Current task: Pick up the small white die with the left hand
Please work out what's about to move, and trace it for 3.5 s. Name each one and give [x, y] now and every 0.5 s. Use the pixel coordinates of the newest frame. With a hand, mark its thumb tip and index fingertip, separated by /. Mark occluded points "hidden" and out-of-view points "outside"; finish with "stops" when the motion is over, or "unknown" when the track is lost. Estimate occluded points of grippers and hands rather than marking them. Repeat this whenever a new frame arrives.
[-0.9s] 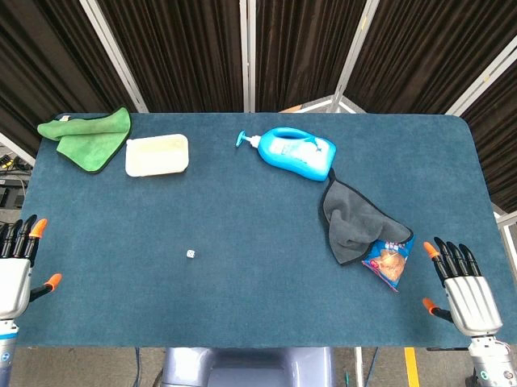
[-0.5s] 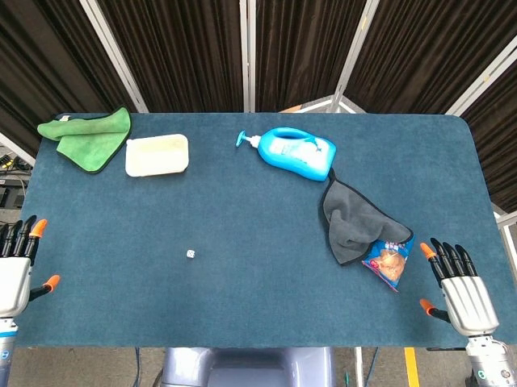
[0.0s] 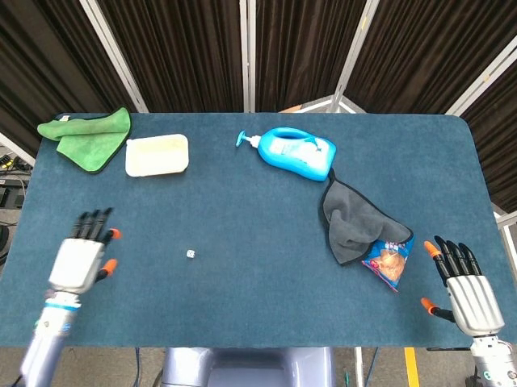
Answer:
small white die: [191, 254] [191, 254] [191, 254] [191, 254] [193, 254] [202, 245] [209, 232] [215, 215]
left robot hand: [115, 260]/[119, 235] [166, 259]/[174, 239] [183, 257]/[190, 242] [188, 257]/[194, 246] [192, 257]/[196, 249] [200, 248]/[205, 240] [197, 243]/[209, 209] [171, 249]/[182, 207]

